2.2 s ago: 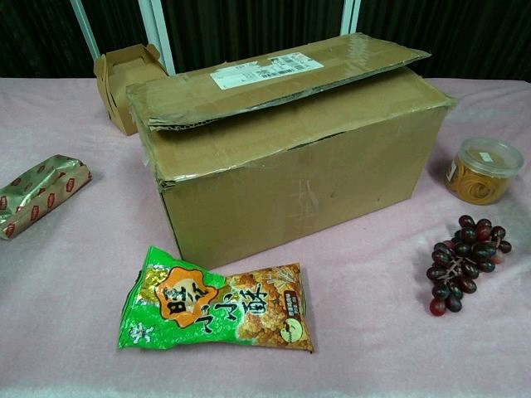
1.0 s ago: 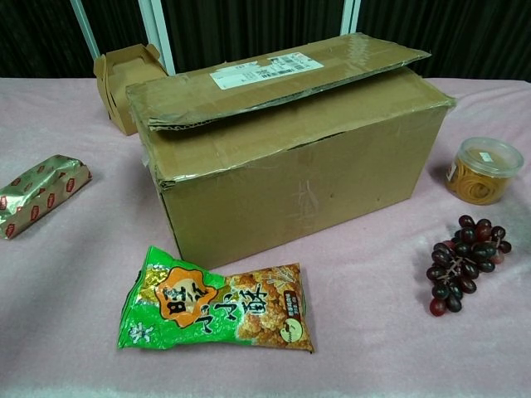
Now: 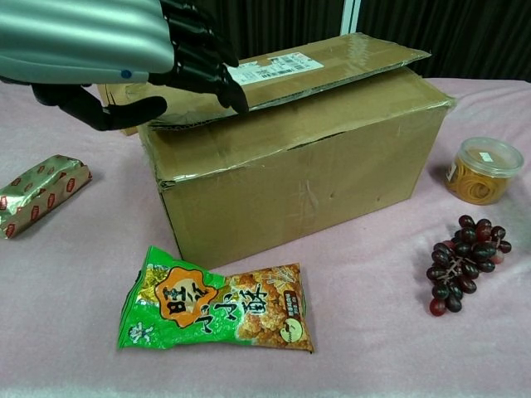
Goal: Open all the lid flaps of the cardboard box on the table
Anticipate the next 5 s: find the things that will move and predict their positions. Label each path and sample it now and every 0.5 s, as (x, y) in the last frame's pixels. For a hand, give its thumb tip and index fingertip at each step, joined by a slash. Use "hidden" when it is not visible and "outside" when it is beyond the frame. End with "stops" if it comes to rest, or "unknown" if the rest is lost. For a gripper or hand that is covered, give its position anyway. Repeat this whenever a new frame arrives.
large cardboard box: (289, 148) (289, 148) (287, 142) (283, 134) (285, 139) (289, 148) stops
left robot hand: (163, 104)/(244, 110) (174, 128)/(233, 144) (156, 90)/(199, 113) (141, 36)/(187, 61) outside outside outside outside outside outside outside
right robot hand: outside outside outside outside outside outside outside outside outside (304, 32)/(276, 39) (300, 47)/(273, 57)

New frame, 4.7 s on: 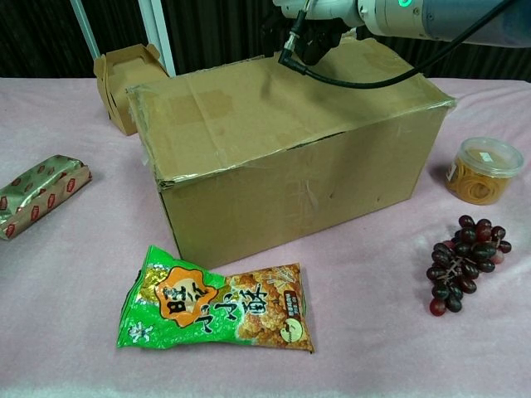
large cardboard box: (289, 148) (291, 148) (294, 143) (289, 133) (287, 129) (289, 128) (291, 127) (295, 127) (301, 128) (305, 130) (307, 162)
right robot hand: (297, 45)/(269, 55) (302, 48)/(276, 58) (314, 29)/(285, 36) outside outside outside outside outside outside outside outside

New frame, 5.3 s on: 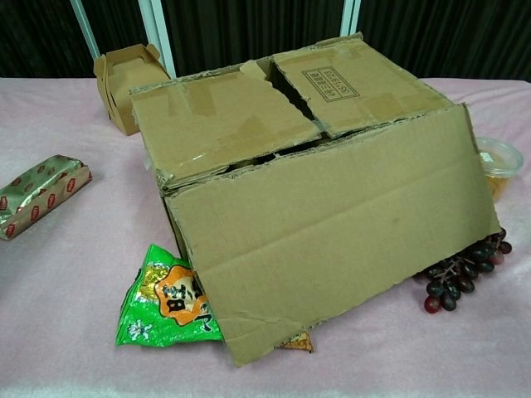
large cardboard box: (309, 192) (309, 192) (309, 192) (309, 192) (309, 192) (309, 192) (306, 195) (303, 192) (302, 188) (301, 187) (294, 187)
left robot hand: outside outside outside (214, 28)/(254, 35) (250, 55)/(283, 67) (282, 79)/(301, 101) (290, 75)/(296, 104) (280, 37)/(286, 70) outside outside outside

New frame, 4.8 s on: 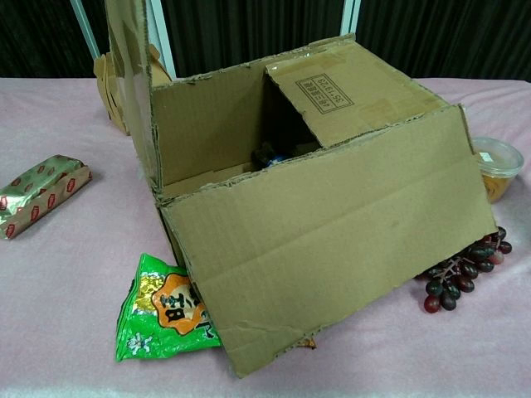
large cardboard box: (300, 187) (285, 186) (299, 197) (295, 198) (295, 198) (295, 198) (295, 198) (295, 198) (296, 199) (299, 198) (297, 192)
right robot hand: outside outside outside outside outside outside (282, 59)/(260, 89) (284, 106)/(285, 131) (313, 110)/(312, 128) (332, 89)/(327, 106) (350, 52)/(341, 63)

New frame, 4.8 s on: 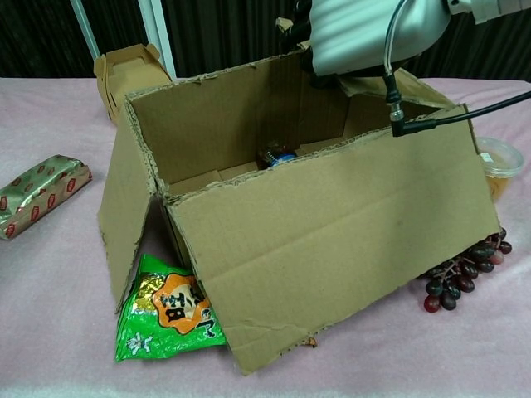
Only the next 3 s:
large cardboard box: (299, 196) (294, 185) (286, 178) (281, 176) (285, 176) (284, 180) (278, 187)
right robot hand: (341, 69)/(335, 84) (364, 26)/(351, 33) (378, 0)/(360, 3) outside outside outside outside

